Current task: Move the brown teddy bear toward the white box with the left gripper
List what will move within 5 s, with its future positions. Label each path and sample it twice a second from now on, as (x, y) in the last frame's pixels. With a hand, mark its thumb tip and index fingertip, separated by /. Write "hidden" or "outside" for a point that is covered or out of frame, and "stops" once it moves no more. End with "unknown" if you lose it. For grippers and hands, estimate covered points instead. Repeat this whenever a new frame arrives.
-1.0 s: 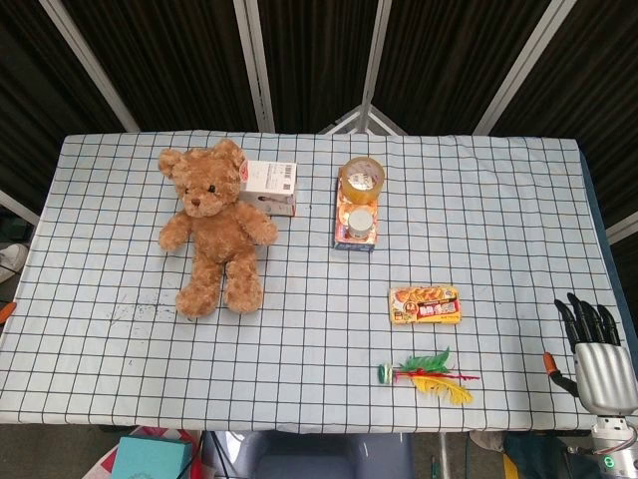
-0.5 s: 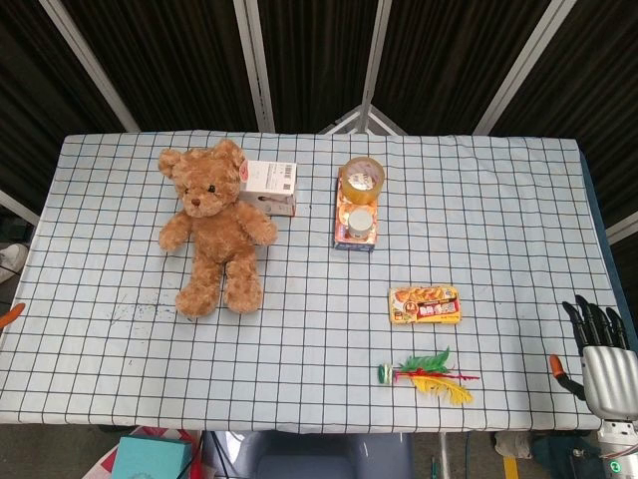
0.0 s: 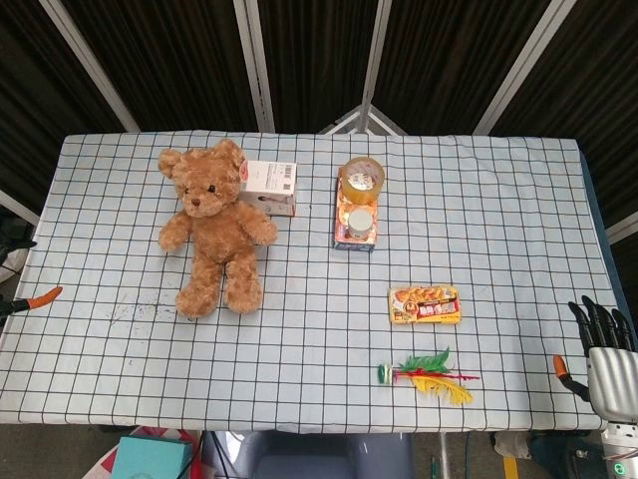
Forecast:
brown teddy bear: (216, 226) (216, 226) (219, 226) (225, 227) (227, 228) (230, 229) (226, 227) (232, 227) stops
left robot hand: (62, 288)/(37, 243) (129, 243)/(113, 214) (183, 239)/(167, 216) (195, 234)/(182, 213) (202, 235)/(190, 207) (198, 225)/(188, 209) (194, 221)/(183, 208) (202, 221)/(191, 206) (203, 223)/(192, 209) (209, 220)/(198, 206) (206, 226)/(195, 211)

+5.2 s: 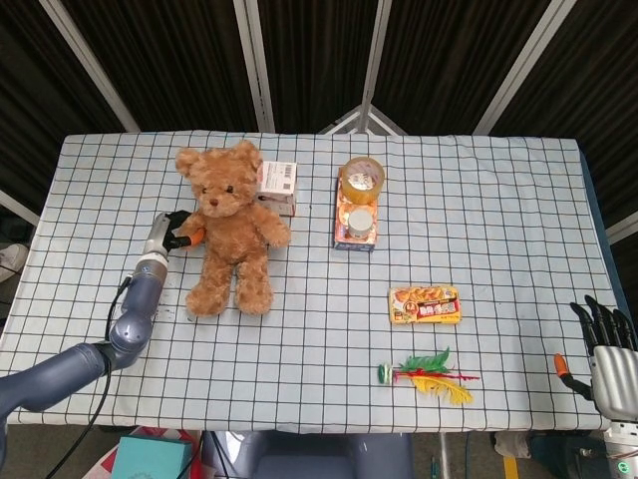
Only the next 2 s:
left robot hand: (202, 230)/(191, 216) (206, 225)/(194, 209) (220, 237)/(193, 200) (121, 244)/(90, 202) (27, 284)/(15, 241)

